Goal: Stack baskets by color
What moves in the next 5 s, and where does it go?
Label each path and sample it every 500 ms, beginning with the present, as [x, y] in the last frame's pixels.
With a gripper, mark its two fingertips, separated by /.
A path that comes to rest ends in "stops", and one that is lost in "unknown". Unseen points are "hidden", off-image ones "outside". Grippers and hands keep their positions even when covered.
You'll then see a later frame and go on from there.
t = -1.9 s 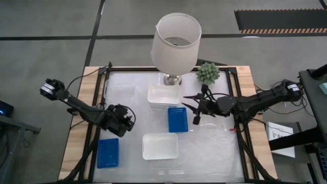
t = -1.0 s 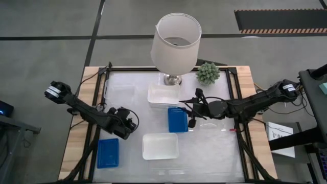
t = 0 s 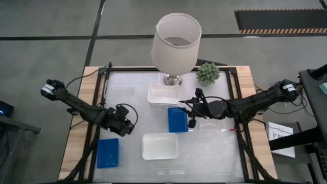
clear plastic basket: [119, 114] [119, 114] [119, 114] [119, 114] [119, 114] [119, 114] [119, 114] [119, 114] [121, 114] [136, 116] [143, 139]
robot's left gripper: [127, 119]/[131, 122] [124, 116]/[129, 119] [128, 118]/[129, 119] [130, 121]/[130, 121] [134, 121]/[134, 121] [128, 120]/[129, 121] [128, 118]/[131, 124] [129, 120]/[131, 123] [130, 123]/[130, 123] [135, 127]/[135, 127] [133, 145]/[133, 145]
robot's right gripper: [177, 107]/[178, 102] [177, 107]/[179, 102] [178, 107]/[179, 103] [178, 109]/[179, 104] [179, 109]/[180, 104] [179, 109]/[180, 105] [179, 109]/[180, 105] [179, 109]/[180, 105] [179, 109]/[180, 105] [176, 115]/[177, 111] [168, 118]/[167, 110]

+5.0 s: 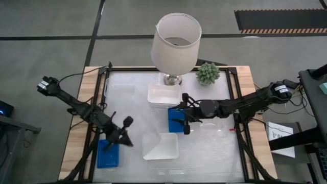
clear plastic basket: [143, 139] [132, 155] [134, 157] [137, 156] [138, 155] [139, 155] [139, 154] [137, 147] [140, 122] [146, 97] [137, 93]
robot's left gripper: [133, 145]/[133, 145] [120, 160]/[120, 160] [122, 162]/[122, 162] [125, 161]/[125, 161] [125, 160]/[125, 160] [126, 158]/[126, 158] [132, 153]/[128, 156] [134, 134]/[130, 140] [130, 113]/[129, 120] [115, 83]/[120, 88] [108, 77]/[113, 82]
robot's right gripper: [168, 118]/[167, 110] [161, 136]/[156, 126] [154, 143]/[146, 136] [151, 147]/[143, 143] [154, 154]/[146, 151] [151, 154]/[151, 154] [151, 153]/[150, 153] [150, 146]/[150, 146] [147, 133]/[147, 133] [144, 111]/[144, 111] [134, 107]/[134, 107]

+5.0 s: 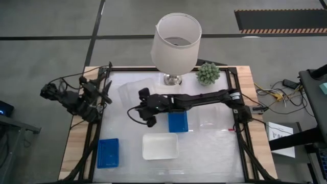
clear plastic basket: [137, 93] [129, 83] [127, 82] [126, 83] [126, 84] [126, 87] stops
robot's left gripper: [108, 77]/[113, 82] [107, 76]/[112, 81] [110, 79]/[114, 84] [112, 80]/[116, 86] [118, 84]/[122, 90] [121, 86]/[125, 92] [121, 86]/[125, 92] [125, 88]/[129, 94] [132, 91]/[136, 97] [133, 90]/[137, 96] [137, 93]/[140, 99]
robot's right gripper: [134, 107]/[134, 107] [123, 93]/[123, 93] [122, 93]/[122, 93] [123, 94]/[122, 92] [123, 95]/[122, 91] [124, 98]/[123, 93] [135, 102]/[134, 97] [153, 115]/[151, 111] [162, 122]/[161, 118] [168, 118]/[167, 114] [178, 113]/[178, 108]

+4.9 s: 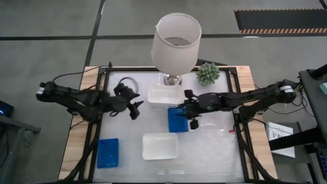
clear plastic basket: [127, 88] [127, 88] [127, 88] [127, 86] [128, 83] [130, 82] [131, 83] [130, 83] [129, 82] [126, 80] [122, 80]
robot's left gripper: [140, 94]/[143, 100] [132, 89]/[136, 93] [132, 89]/[134, 93] [131, 89]/[131, 89] [123, 84]/[123, 84] [128, 91]/[128, 91] [126, 90]/[126, 91] [126, 87]/[125, 91] [132, 87]/[132, 91] [131, 88]/[131, 89] [122, 93]/[122, 93]
robot's right gripper: [175, 114]/[174, 109] [186, 112]/[185, 107] stops

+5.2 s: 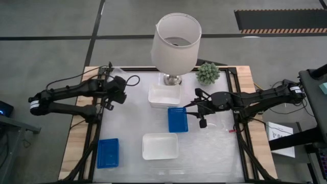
clear plastic basket: [120, 82] [120, 83] [121, 85] [121, 87] [121, 89] stops
robot's left gripper: [122, 93]/[122, 94] [123, 94]/[123, 94] [123, 93]/[122, 94] [124, 92]/[123, 94] [126, 90]/[126, 93] [126, 92]/[126, 95] [137, 92]/[138, 95] [141, 98]/[142, 100] stops
robot's right gripper: [183, 112]/[183, 108] [183, 112]/[183, 108] [183, 112]/[183, 108] [183, 112]/[183, 108] [184, 113]/[183, 108] [183, 113]/[183, 108] [177, 118]/[177, 114] [190, 118]/[192, 115] [203, 122]/[206, 118] [198, 121]/[202, 117] [197, 121]/[200, 119]

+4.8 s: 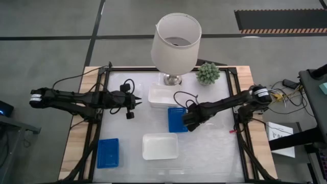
clear plastic basket: [211, 117] [206, 116] [203, 114] [200, 112] [165, 97] [141, 86] [129, 84] [130, 81] [133, 84] stops
robot's left gripper: [141, 99]/[142, 101] [141, 98]/[142, 101] [142, 97]/[142, 100] [136, 94]/[136, 96] [125, 81]/[126, 83] [112, 75]/[113, 78] [106, 75]/[108, 77] stops
robot's right gripper: [196, 121]/[201, 118] [199, 121]/[199, 121] [204, 124]/[204, 124] [194, 123]/[194, 123] [165, 112]/[165, 112] [145, 102]/[145, 102] [130, 97]/[130, 97] [131, 93]/[131, 93] [132, 93]/[133, 92] [131, 94]/[133, 91] [130, 96]/[133, 90]

